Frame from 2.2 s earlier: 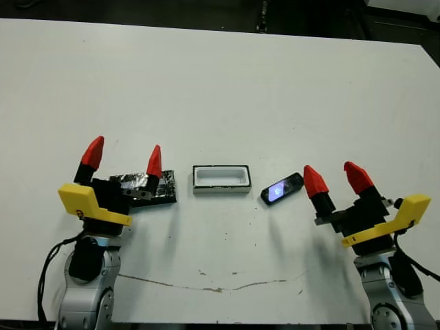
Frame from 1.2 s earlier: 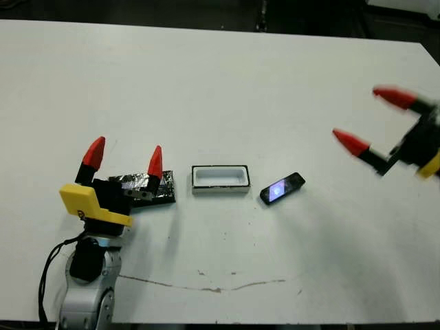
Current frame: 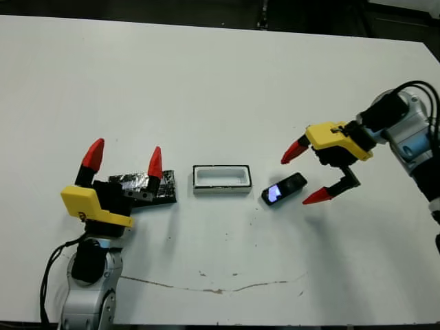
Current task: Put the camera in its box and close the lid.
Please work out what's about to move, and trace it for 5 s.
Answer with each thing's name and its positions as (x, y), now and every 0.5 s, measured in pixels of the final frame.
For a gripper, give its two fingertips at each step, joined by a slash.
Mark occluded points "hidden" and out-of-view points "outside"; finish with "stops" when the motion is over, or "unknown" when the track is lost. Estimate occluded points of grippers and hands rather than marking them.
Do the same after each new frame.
small black camera: (283, 188) (283, 188) (283, 188) (286, 191) (289, 194) (278, 154) (239, 150) (220, 159) (220, 163) (223, 167) (225, 171)
right gripper: (302, 203)/(281, 163) (297, 205)/(280, 171) (292, 208)/(279, 179) (290, 206)/(280, 183) (289, 203)/(283, 187) (275, 164)/(276, 145) (234, 160)/(237, 141) (214, 168)/(218, 151) (215, 172)/(217, 155) (218, 176)/(220, 160) (220, 179)/(222, 163)

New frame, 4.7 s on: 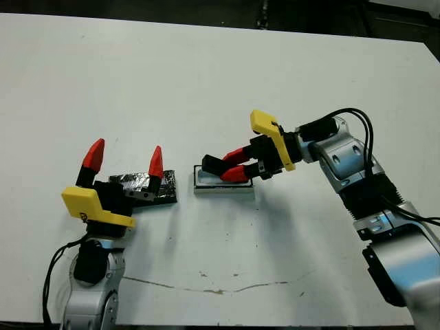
left gripper: (102, 139)/(159, 146) (102, 139)/(159, 146) (102, 140)/(159, 147) (102, 140)/(159, 147) (101, 136)/(157, 147) (117, 108)/(157, 152) (138, 119)/(151, 174) (159, 142)/(156, 199) (160, 153)/(159, 205) (160, 160)/(159, 211) (152, 162)/(151, 211)
right gripper: (220, 177)/(221, 162) (221, 181)/(223, 164) (227, 184)/(226, 164) (231, 186)/(230, 148) (266, 156)/(286, 120) (307, 169)/(330, 157) (319, 173)/(329, 170) (320, 172)/(324, 171) stops

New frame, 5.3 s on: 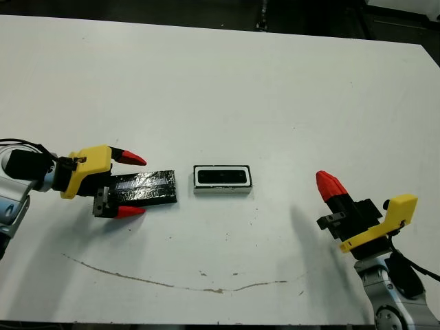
glossy black box lid: (142, 190) (142, 190) (142, 188) (143, 185) (151, 176) (168, 170) (186, 174) (192, 175) (200, 172) (205, 172) (209, 173)
left gripper: (146, 164)/(146, 210) (137, 173)/(137, 216) (132, 175)/(135, 210) (129, 175)/(135, 205) (135, 166)/(144, 196) (151, 160)/(159, 190) (171, 165)/(176, 194) (177, 165)/(183, 195) (185, 164)/(191, 195) (190, 164)/(196, 196) (194, 164)/(200, 196)
right gripper: (318, 173)/(322, 171) (316, 173)/(320, 171) (316, 174)/(320, 172) (315, 174)/(319, 172) (314, 175)/(318, 173) (313, 176)/(317, 174) stops

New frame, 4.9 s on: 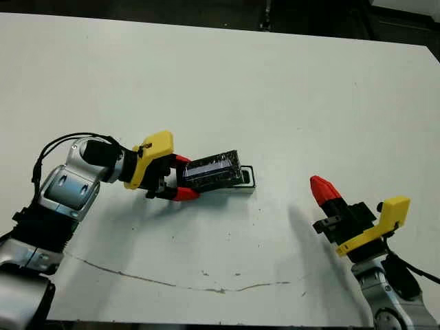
glossy black box lid: (209, 173) (211, 174) (213, 171) (214, 164) (215, 164) (220, 168) (224, 173) stops
left gripper: (194, 164)/(200, 196) (195, 163)/(200, 196) (197, 161)/(201, 194) (200, 160)/(204, 193) (206, 159)/(210, 194) (214, 159)/(218, 197) (223, 159)/(226, 199) (224, 158)/(227, 199) (221, 157)/(225, 198) (213, 155)/(218, 196) (183, 155)/(191, 193)

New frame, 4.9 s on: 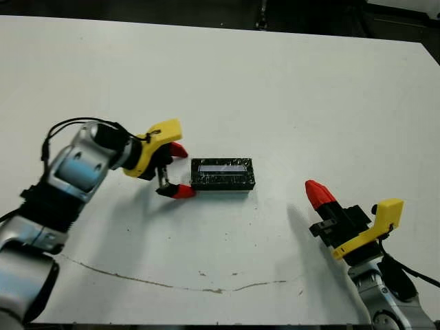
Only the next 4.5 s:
left gripper: (188, 156)/(196, 193) (147, 135)/(163, 174) (158, 109)/(182, 136) (216, 119)/(232, 130) (232, 146)/(237, 151) (227, 155)/(230, 158) (231, 156)/(234, 159) (234, 160)/(236, 164) (202, 153)/(204, 157) (135, 107)/(140, 109)
right gripper: (306, 182)/(310, 180) (305, 182)/(309, 180) (304, 182)/(308, 179) (304, 181)/(308, 179) (304, 182)/(308, 180) (303, 182)/(307, 180) (304, 182)/(308, 180) (306, 182)/(310, 180) (309, 178)/(313, 176) (316, 168)/(320, 166)

